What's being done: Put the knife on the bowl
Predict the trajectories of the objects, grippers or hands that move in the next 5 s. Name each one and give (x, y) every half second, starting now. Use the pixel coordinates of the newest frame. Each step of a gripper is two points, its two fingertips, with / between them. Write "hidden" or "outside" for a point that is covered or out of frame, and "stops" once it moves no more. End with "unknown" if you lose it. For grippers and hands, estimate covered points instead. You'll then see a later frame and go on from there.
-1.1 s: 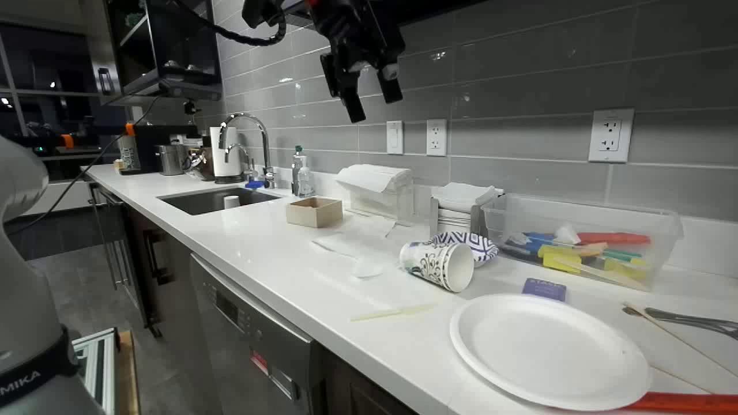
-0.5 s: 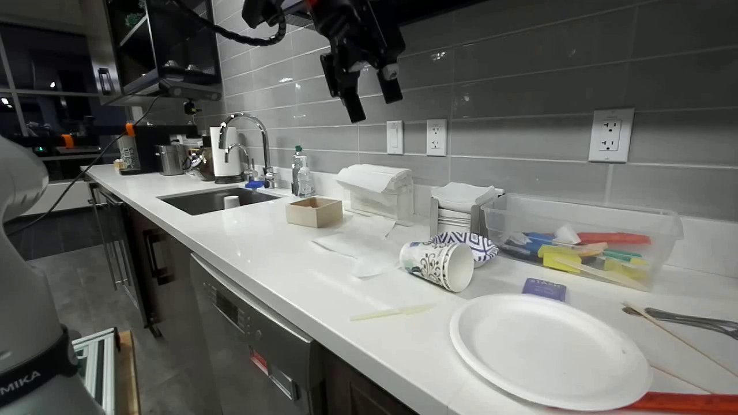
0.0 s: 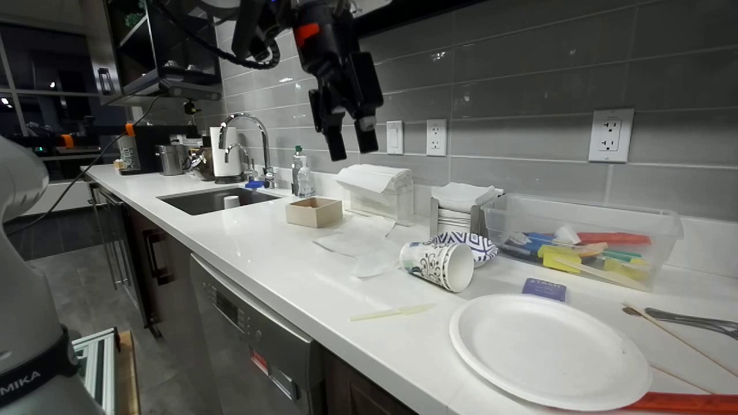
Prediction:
pale yellow plastic knife: (394, 312) (394, 312) (394, 312) (394, 312) (394, 312) (394, 312) (394, 312) (392, 312) (397, 276) (398, 255) (396, 242)
gripper: (370, 152)/(341, 161) (357, 256)/(337, 241) (360, 311)/(351, 285) (359, 325)/(351, 298) (359, 326)/(352, 299) (372, 324)/(365, 298) (381, 317)/(378, 305) (382, 315)/(381, 310) (385, 281)/(384, 278) (401, 248)/(399, 246) (402, 245)/(400, 242)

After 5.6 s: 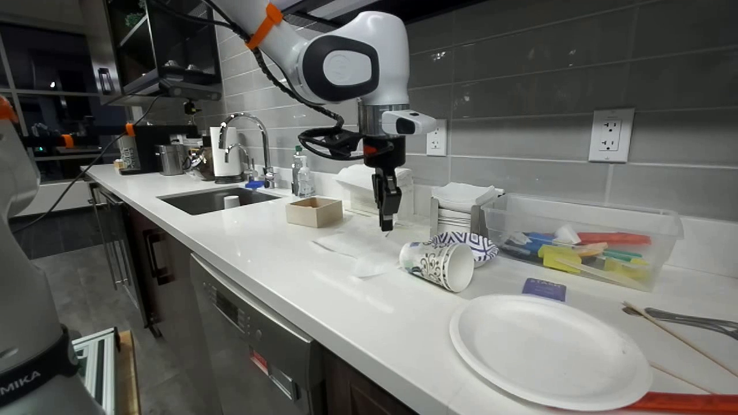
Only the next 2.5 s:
pale yellow plastic knife: (393, 227) (420, 233) (444, 238) stops
gripper: (387, 230)/(386, 228) (418, 229)/(417, 227) (439, 238)/(438, 236) (442, 238)/(438, 231) (424, 190)/(409, 176) (407, 154)/(379, 144)

